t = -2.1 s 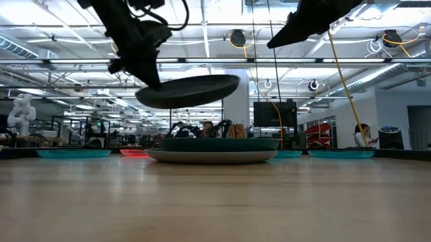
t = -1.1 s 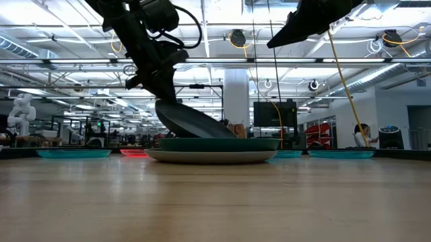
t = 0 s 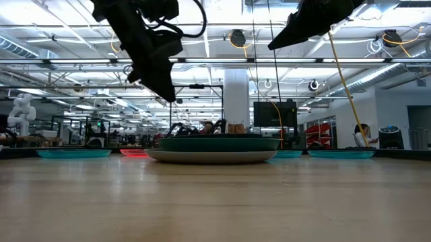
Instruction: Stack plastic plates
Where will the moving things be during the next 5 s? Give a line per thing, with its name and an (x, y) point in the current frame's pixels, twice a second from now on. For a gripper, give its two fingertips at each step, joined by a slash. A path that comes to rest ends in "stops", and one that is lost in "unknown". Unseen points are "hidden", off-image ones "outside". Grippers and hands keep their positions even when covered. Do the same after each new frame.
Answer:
off-white plate: hidden hidden hidden hidden hidden hidden hidden hidden hidden (22, 117) (125, 93)
robot's left gripper: (173, 101)/(174, 100) (114, 96)/(112, 94) (59, 88)/(53, 86) (29, 87)/(21, 84) (12, 100)/(0, 97) (33, 104)/outside (9, 141)/outside outside outside (50, 101)/(50, 101) (129, 70)/(129, 70)

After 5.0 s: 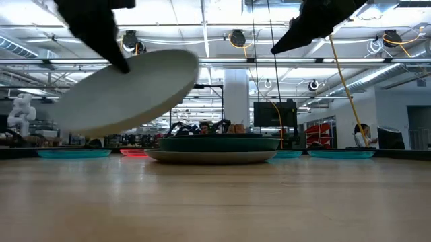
off-white plate: (125, 93) (182, 87) (191, 101) (200, 115) (203, 130) (215, 134) (215, 134) (216, 133) (218, 133) (217, 133) (213, 133)
robot's left gripper: (129, 70)/(129, 70) (162, 74)/(163, 74) (172, 83)/(172, 83) (178, 98)/(180, 98) (179, 97)/(183, 97) (186, 89)/(189, 88) (183, 70)/(185, 70) (170, 42)/(173, 40) (169, 40)/(172, 40) (168, 45)/(170, 45) (165, 51)/(167, 51)
robot's right gripper: (274, 47)/(271, 51) (267, 66)/(265, 67) (268, 69)/(266, 70) (269, 71)/(267, 71) (269, 71)/(267, 72) (268, 71)/(268, 73) (278, 95)/(286, 97) (278, 104)/(286, 105) (245, 130)/(251, 132) (231, 121)/(238, 124) (269, 110)/(276, 113)

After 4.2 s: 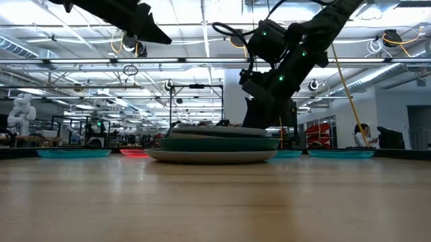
off-white plate: (219, 132) (215, 133) (212, 133) (208, 134) stops
translucent blue plate: (341, 154) (341, 154) (341, 154) (341, 154) (341, 154) (341, 154) (341, 154) (341, 154) (343, 153) (348, 152) (340, 132)
robot's left gripper: (169, 42)/(171, 42) (166, 49)/(168, 48) (165, 52)/(167, 52) (164, 54)/(165, 54) (160, 61)/(161, 61) stops
robot's right gripper: (239, 136)/(246, 137) (237, 112)/(243, 115) (274, 120)/(282, 121) (253, 124)/(261, 125) (294, 126)/(303, 125) (318, 141)/(326, 137) (317, 147)/(325, 143) (321, 158)/(328, 152) (325, 157)/(327, 155) (331, 151)/(331, 151) (325, 131)/(325, 131)

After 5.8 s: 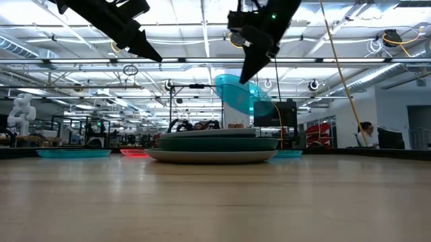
translucent blue plate: (244, 95) (228, 112) hidden hidden hidden hidden hidden hidden hidden hidden hidden
robot's left gripper: (161, 59)/(162, 60) (161, 59)/(162, 60) (161, 59)/(162, 60) (159, 62)/(160, 63) (154, 69)/(155, 69) (154, 88)/(156, 88) (149, 134)/(148, 136) (154, 134)/(154, 135) (154, 136)/(154, 137) (146, 150)/(146, 152) (147, 152)/(147, 154)
robot's right gripper: (241, 84)/(241, 84) (230, 103)/(230, 103) (227, 102)/(227, 102) (221, 101)/(221, 100) (240, 75)/(240, 75) (263, 39)/(262, 39) (265, 41)/(265, 41) stops

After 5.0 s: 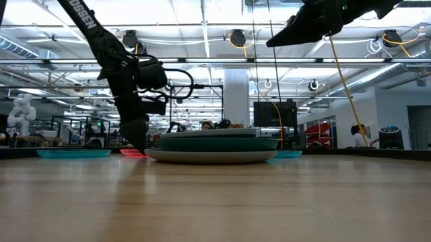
translucent pink plate: (145, 153) (143, 153) (158, 130) (174, 107) (184, 99) (191, 102) (197, 106) hidden hidden hidden hidden
robot's left gripper: (147, 152)/(147, 154) (146, 153)/(146, 154) (148, 143)/(148, 143) (167, 101)/(167, 102) (189, 69)/(189, 69) (193, 84)/(193, 84) (195, 92)/(195, 92) (195, 93)/(195, 93) (191, 97)/(191, 98) (178, 94)/(177, 95) (155, 106)/(154, 107)
robot's right gripper: (267, 43)/(266, 44) (267, 45)/(267, 45) (267, 45)/(267, 45) (267, 45)/(267, 45) (267, 45)/(266, 45) (267, 45)/(267, 45) (267, 45)/(267, 45) (267, 45)/(266, 45) (267, 45)/(267, 45) (267, 55)/(268, 56) (255, 81)/(257, 82)

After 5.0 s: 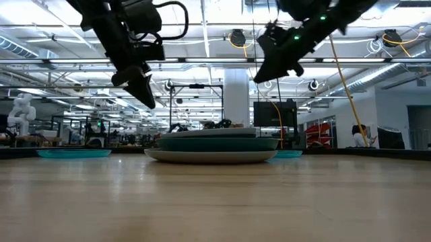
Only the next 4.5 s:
translucent blue plate: (276, 154) (276, 154) (276, 154) (276, 154) (276, 154) (276, 154) (275, 151) (271, 138) (259, 111) (244, 102)
robot's left gripper: (155, 106)/(154, 107) (157, 83)/(157, 84) (144, 51)/(145, 51) (141, 51)/(142, 50) (140, 53)/(141, 52) stops
robot's right gripper: (255, 81)/(257, 82) (264, 105)/(266, 105) (282, 122)/(285, 122) (286, 143)/(294, 143) (288, 154)/(296, 153) (289, 155)/(293, 155) (290, 155)/(290, 155) (287, 127)/(288, 127) (278, 101)/(278, 101) (262, 95)/(262, 95)

